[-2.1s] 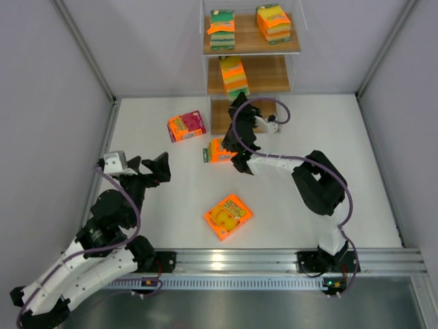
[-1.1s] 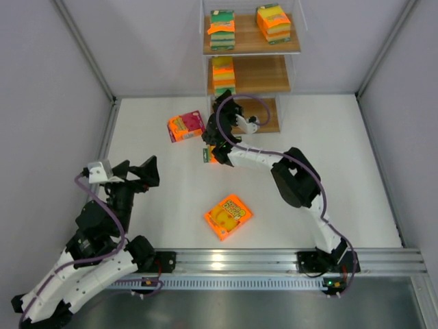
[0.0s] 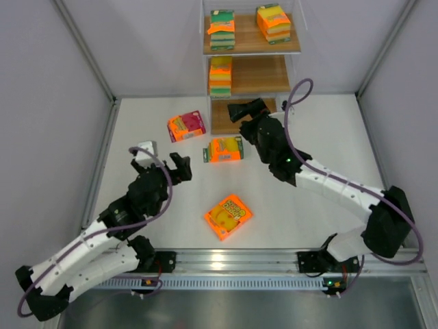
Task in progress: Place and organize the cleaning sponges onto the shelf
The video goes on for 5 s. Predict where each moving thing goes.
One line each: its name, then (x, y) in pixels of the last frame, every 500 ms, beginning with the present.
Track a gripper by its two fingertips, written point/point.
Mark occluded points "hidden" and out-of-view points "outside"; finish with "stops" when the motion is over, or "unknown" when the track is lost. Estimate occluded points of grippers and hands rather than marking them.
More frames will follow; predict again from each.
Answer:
multicolor sponge pack: (224, 149) (224, 149) (224, 149) (226, 152) (230, 157) (231, 161) (233, 166) (235, 169) (238, 164) stops
robot's left gripper: (164, 162)/(189, 158) (186, 159)/(204, 149) (202, 151)/(212, 144) (210, 148)/(216, 144) (226, 165)/(232, 163) (225, 163)/(237, 162) (197, 166)/(210, 161) (191, 171)/(204, 167) (188, 181)/(202, 177) (191, 183)/(205, 179) (202, 165)/(216, 162)
robot's right gripper: (230, 106)/(243, 121) (251, 163)/(270, 167) (241, 156)/(257, 160) (235, 144)/(248, 148) (238, 147)/(250, 150) (241, 147)/(256, 149) (241, 172)/(257, 173) (236, 184)/(245, 183) (244, 178)/(245, 178) (242, 177)/(252, 176) (240, 166)/(259, 168)

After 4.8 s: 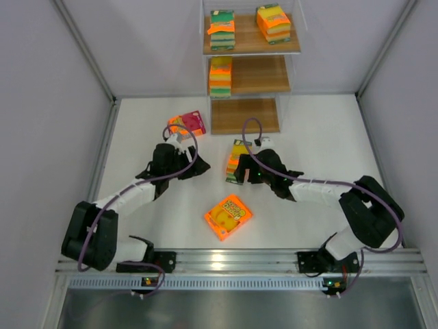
multicolor sponge pack: (238, 162) (238, 162) (238, 162) (238, 162) (240, 161) (252, 153) (264, 110) (261, 83) (259, 81) stops
robot's left gripper: (197, 170)/(210, 166) (198, 170)/(212, 165) (179, 178)/(196, 172) (173, 185)/(191, 180) (170, 187)/(188, 181) stops
robot's right gripper: (235, 172)/(253, 172) (235, 138)/(255, 144) (230, 159)/(252, 163) (227, 163)/(248, 166) (233, 168)/(249, 171) (244, 161)/(260, 161) (256, 117)/(273, 117) (252, 91)/(269, 92) (251, 88)/(267, 88) (249, 85)/(266, 85) (246, 84)/(270, 84)

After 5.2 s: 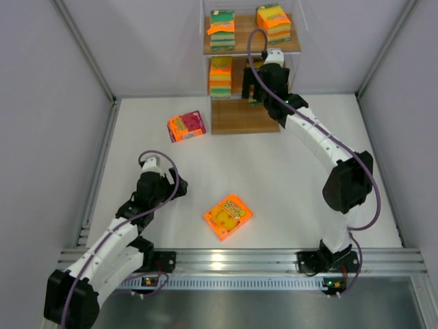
multicolor sponge pack: (259, 80) (260, 77) (260, 74) (259, 74) (258, 75) (258, 74) (257, 74) (255, 74) (251, 74) (247, 74) (246, 74)
robot's right gripper: (247, 86)/(271, 86) (252, 89)/(269, 89) (253, 79)/(271, 79) (247, 80)/(270, 80) (250, 82)/(269, 82) (252, 80)/(269, 80) (251, 78)/(268, 79) (248, 76)/(265, 77) (242, 79)/(260, 80) (236, 79)/(253, 79) (233, 80)/(257, 81)

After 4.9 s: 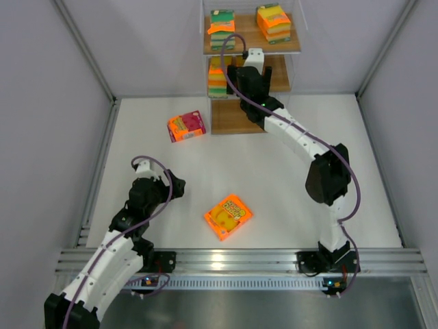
robot's left gripper: (165, 186)/(184, 181) (165, 186)/(184, 181) (166, 186)/(184, 181) (166, 186)/(185, 182) (166, 188)/(185, 183) (166, 189)/(185, 184) (166, 189)/(185, 184) (166, 189)/(185, 184) (166, 189)/(185, 184) (167, 190)/(186, 185) (183, 180)/(200, 178)
robot's right gripper: (233, 80)/(257, 80) (235, 83)/(260, 83) (238, 88)/(264, 87) (268, 90)/(269, 90) (265, 87)/(268, 86) (265, 80)/(270, 79) (261, 78)/(270, 77) (256, 77)/(273, 74) (253, 77)/(277, 74) (259, 87)/(283, 83) (271, 128)/(294, 132)

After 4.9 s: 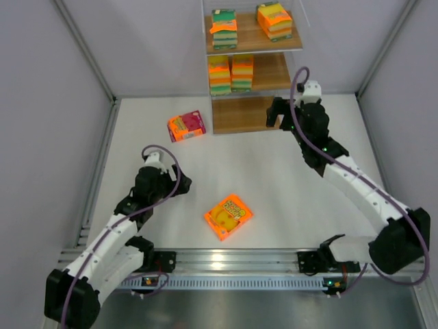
orange Scrub Daddy box: (228, 217) (228, 217) (228, 217) (228, 217) (228, 215) (235, 191) (243, 153) (244, 132) (241, 121) (237, 125) (238, 126)
robot's left gripper: (173, 184)/(191, 181) (219, 190)/(238, 200) (202, 203)/(221, 201) (198, 212)/(217, 208) (193, 214)/(212, 210) (191, 213)/(209, 209) (190, 212)/(208, 208) (190, 211)/(208, 208) (189, 210)/(208, 206) stops
robot's right gripper: (268, 110)/(292, 110) (271, 180)/(291, 185) (245, 204)/(259, 199) (230, 214)/(245, 203) (229, 216)/(241, 207) (238, 201)/(248, 197) (249, 153)/(260, 158) (249, 133)/(254, 143) (242, 121)/(244, 135) (235, 123)/(238, 144) (239, 126)/(243, 141)

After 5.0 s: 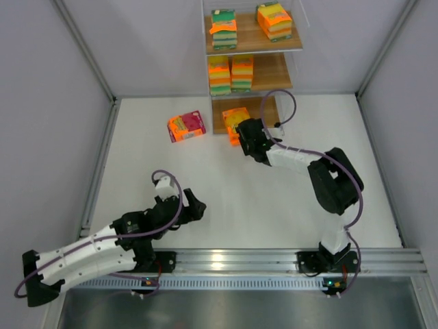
orange Scrub Daddy box: (238, 126) (239, 126) (238, 125) (233, 122) (230, 119) stops
robot's left gripper: (186, 209)/(205, 205) (182, 208)/(200, 203) (182, 209)/(201, 204) (181, 208)/(200, 202) (179, 207)/(197, 202) (177, 207)/(195, 202) (170, 198)/(191, 190) (153, 147)/(170, 132) (161, 130)/(179, 120) (165, 127)/(182, 118) (169, 126)/(184, 118)
robot's right gripper: (239, 128)/(244, 141) (254, 130)/(254, 130) (254, 131)/(255, 131) (245, 128)/(246, 128) (225, 130)/(226, 131) (220, 130)/(223, 130) (217, 144)/(230, 147) (231, 161)/(246, 160) (233, 169)/(248, 167) (234, 172)/(249, 170) (237, 172)/(252, 171)

